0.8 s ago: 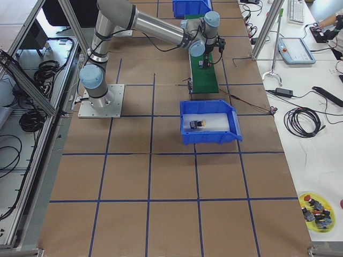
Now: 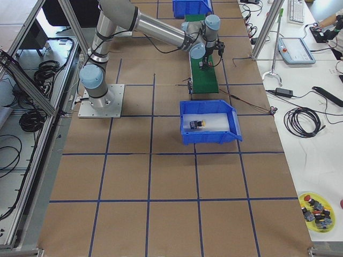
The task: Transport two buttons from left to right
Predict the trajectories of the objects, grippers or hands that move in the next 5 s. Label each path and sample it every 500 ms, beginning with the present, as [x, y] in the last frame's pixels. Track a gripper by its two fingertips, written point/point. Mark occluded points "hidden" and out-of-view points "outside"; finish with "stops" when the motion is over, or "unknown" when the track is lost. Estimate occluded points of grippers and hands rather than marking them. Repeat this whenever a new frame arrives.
red push button: [205, 65] [212, 72] [219, 79] [223, 92] [224, 111] [222, 117] [219, 119] [220, 120] stops
robot's right gripper: [204, 64]/[204, 69] [211, 61]/[211, 66] [220, 69]/[222, 74] [222, 98]/[224, 104] [224, 111]/[226, 117] [220, 116]/[221, 122] [217, 117]/[218, 123] [218, 119]/[218, 125] [221, 115]/[223, 126] [229, 103]/[232, 116] [222, 78]/[225, 91]

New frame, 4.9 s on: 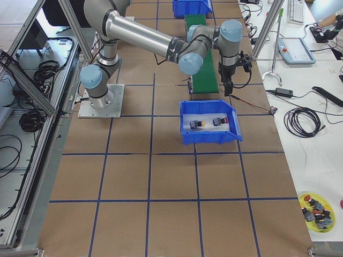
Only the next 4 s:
robot's right gripper: [224, 84]/[227, 97] [208, 50]/[210, 62] [193, 25]/[196, 36] [181, 26]/[183, 37] stops

